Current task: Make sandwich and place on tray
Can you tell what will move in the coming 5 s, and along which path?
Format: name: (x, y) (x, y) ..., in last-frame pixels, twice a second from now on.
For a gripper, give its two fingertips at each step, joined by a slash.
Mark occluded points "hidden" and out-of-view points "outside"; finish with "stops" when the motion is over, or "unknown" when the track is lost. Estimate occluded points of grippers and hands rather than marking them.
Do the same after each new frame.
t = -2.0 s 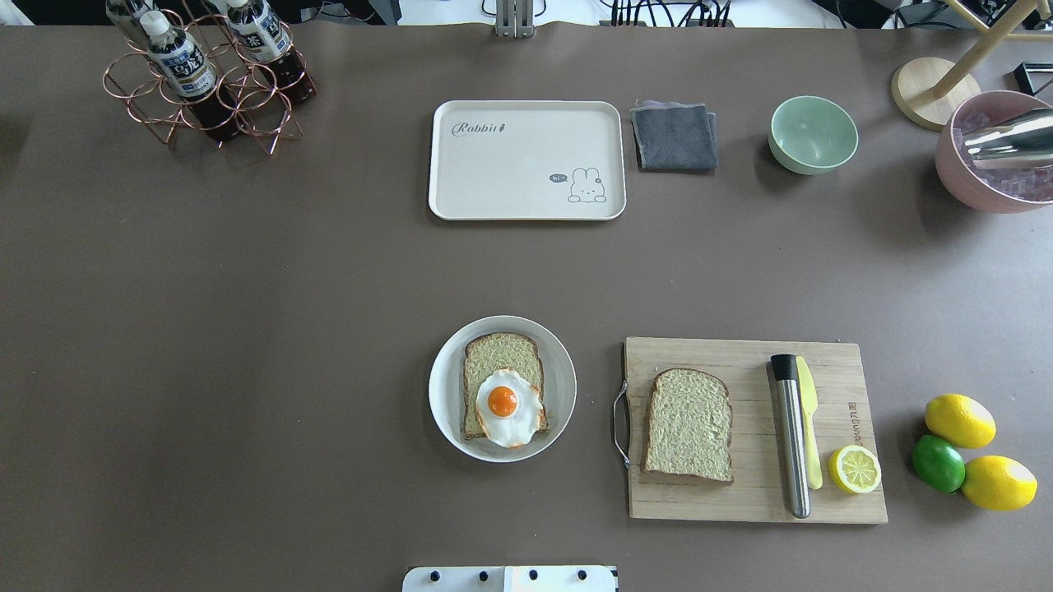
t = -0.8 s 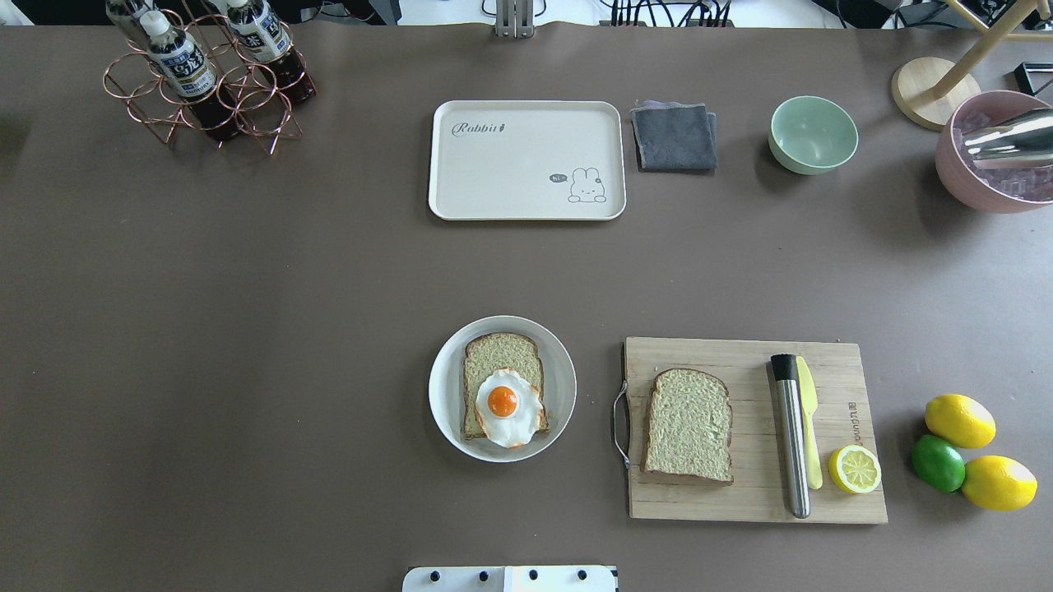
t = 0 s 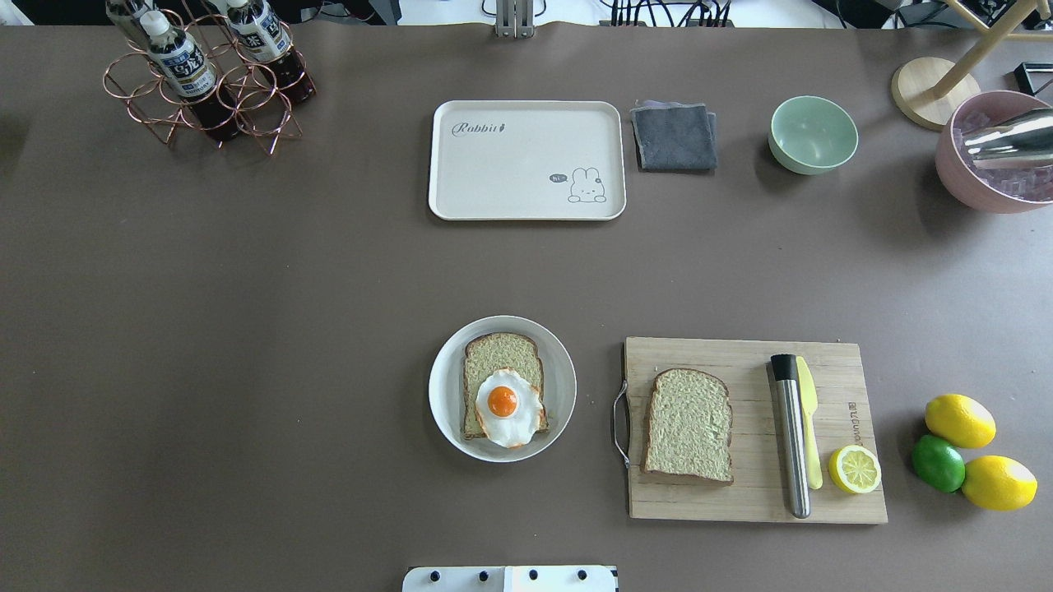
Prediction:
robot's left gripper: outside outside outside outside outside outside outside outside outside outside/(39, 123) (39, 115)/(85, 133)
robot's right gripper: outside outside outside outside outside outside outside outside outside outside (1004, 123)/outside

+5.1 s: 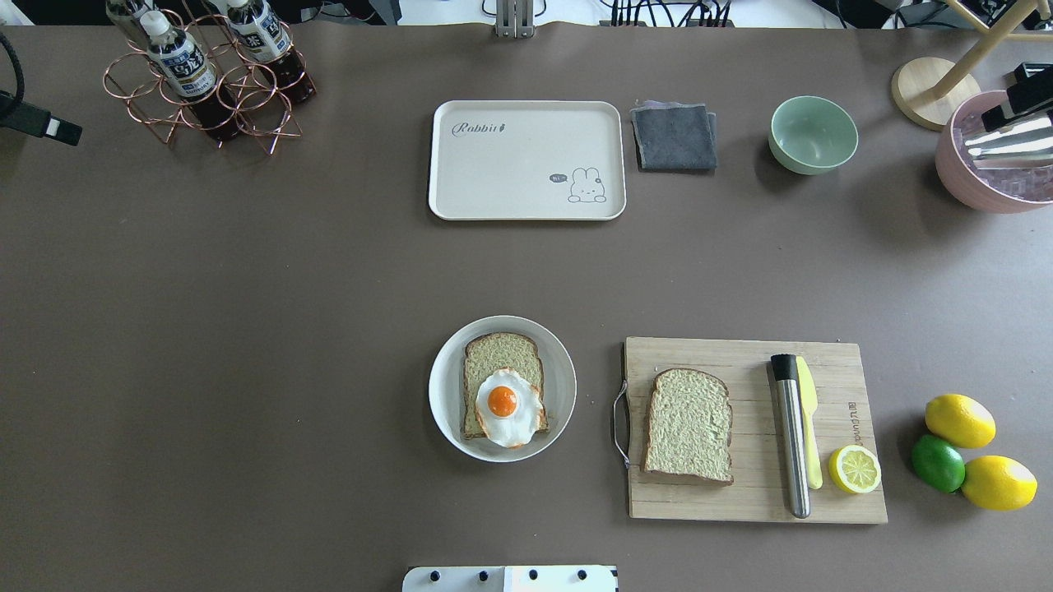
plain bread slice: (689, 426) (689, 426) (689, 426) (689, 426) (689, 426) (689, 426) (689, 426) (685, 427) (662, 415) (597, 399) (541, 402)
robot's left gripper: (39, 116)/(86, 135) (29, 123)/(78, 140) (43, 133)/(93, 143) (57, 139)/(109, 148) (68, 140)/(119, 150) stops
robot's right gripper: (986, 124)/(1051, 116) (873, 155)/(932, 155) (767, 222)/(828, 226) (716, 318)/(779, 326) (710, 395)/(770, 402) (702, 415)/(756, 418) (704, 424)/(738, 426) (710, 428)/(723, 429) (701, 419)/(705, 420) (626, 397)/(631, 398) (574, 409)/(578, 410)

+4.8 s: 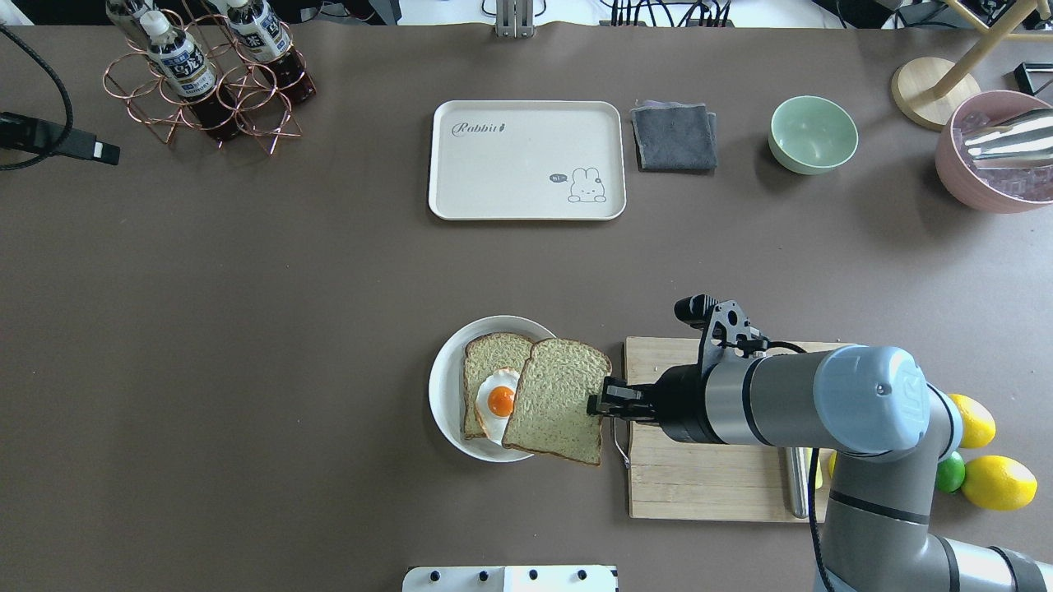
plain bread slice: (558, 401) (515, 404) (505, 399) (499, 394) stops
robot's left gripper: (73, 144)/(124, 154) (74, 144)/(125, 154) (79, 148)/(130, 158) (83, 151)/(133, 161) (85, 152)/(136, 162) (104, 153)/(154, 162) (167, 176)/(215, 180) (257, 225)/(305, 224) (335, 285)/(382, 279) (403, 335)/(433, 332) (419, 366)/(449, 364)
robot's right gripper: (592, 403)/(597, 404) (548, 407)/(553, 408) (535, 396)/(540, 397) (534, 390)/(539, 391) (518, 386)/(544, 393) (509, 357)/(563, 374) (550, 299)/(607, 321) (656, 235)/(717, 253) (786, 206)/(847, 212) (843, 188)/(902, 190) (853, 187)/(913, 189)

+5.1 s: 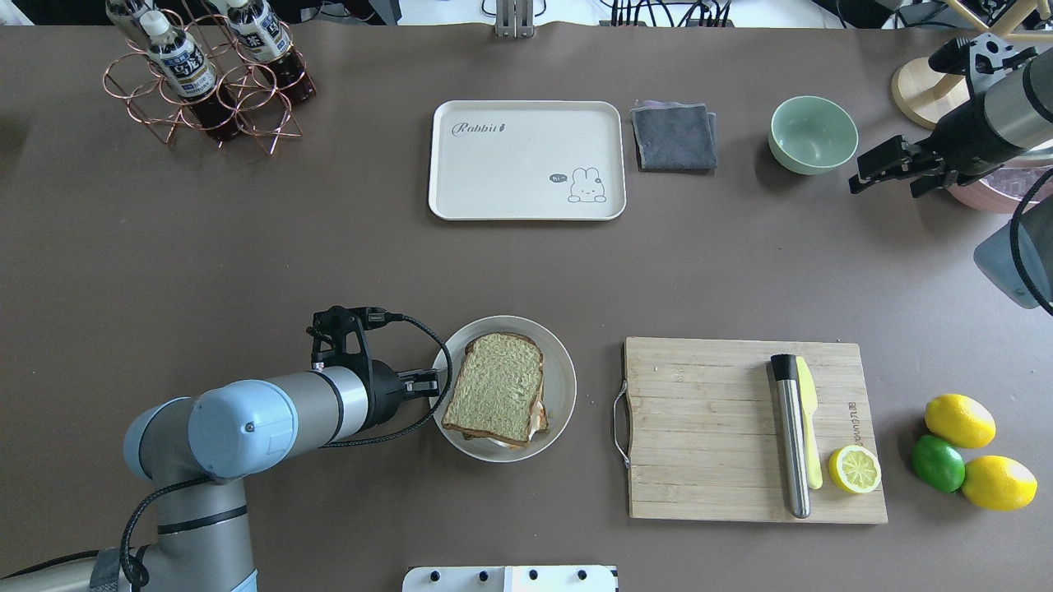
plain bread slice: (495, 388) (500, 392) (504, 397) (512, 400) (521, 356) (544, 268) (561, 200) (546, 133) (535, 122) (531, 127) (534, 141)
round white plate: (502, 388) (505, 392) (508, 395) (514, 398) (525, 355) (549, 273) (562, 207) (544, 138) (530, 127) (527, 131) (530, 146)
plain bread slice: (503, 386) (507, 390) (510, 394) (515, 396) (526, 354) (551, 273) (564, 207) (546, 139) (532, 128) (529, 133) (532, 148)
fried egg: (508, 408) (510, 412) (512, 415) (517, 418) (529, 375) (559, 291) (575, 220) (557, 151) (543, 138) (540, 142) (543, 156)
robot's left gripper: (418, 367)/(448, 366) (422, 377)/(445, 377) (433, 387)/(448, 387) (447, 387)/(450, 386) (453, 354)/(456, 353) (476, 285)/(479, 284) (498, 235)/(501, 233) (490, 170)/(492, 168) (482, 157)/(485, 155) (480, 161)/(482, 159) (484, 173)/(486, 171)

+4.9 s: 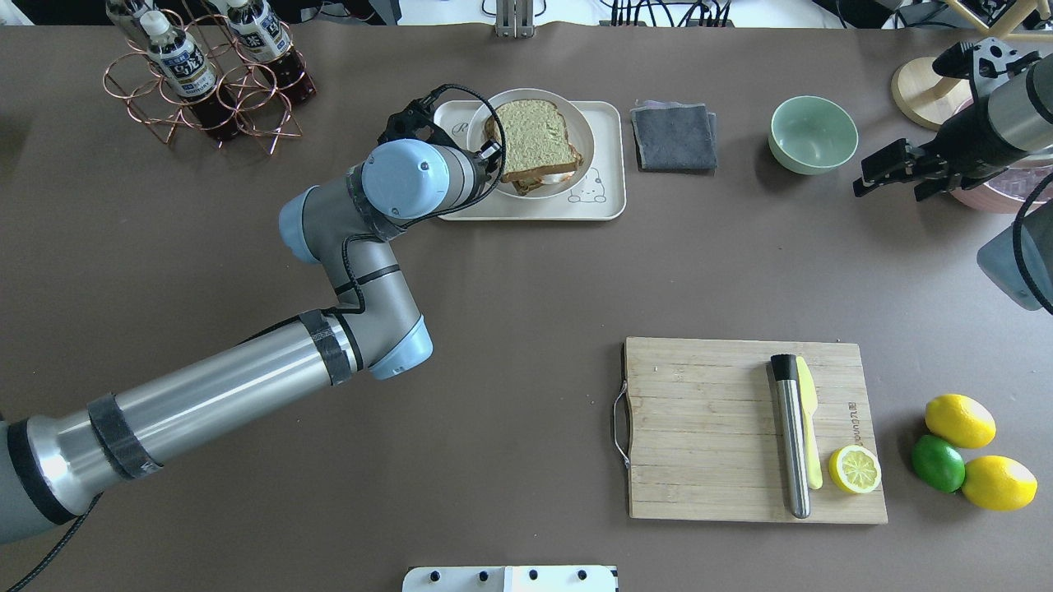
robot's left gripper: (484, 172)/(486, 170) (479, 180)/(489, 171) (447, 165)/(486, 133) (379, 135)/(426, 108) (321, 108)/(372, 90) (259, 81)/(310, 64) (124, 83)/(171, 73) outside/(44, 99) outside outside outside
robot's right gripper: (859, 191)/(918, 194) (857, 190)/(916, 192) (857, 186)/(916, 189) (871, 163)/(931, 166) (892, 145)/(953, 149) (906, 139)/(969, 144) (951, 140)/(1012, 143) outside outside outside outside

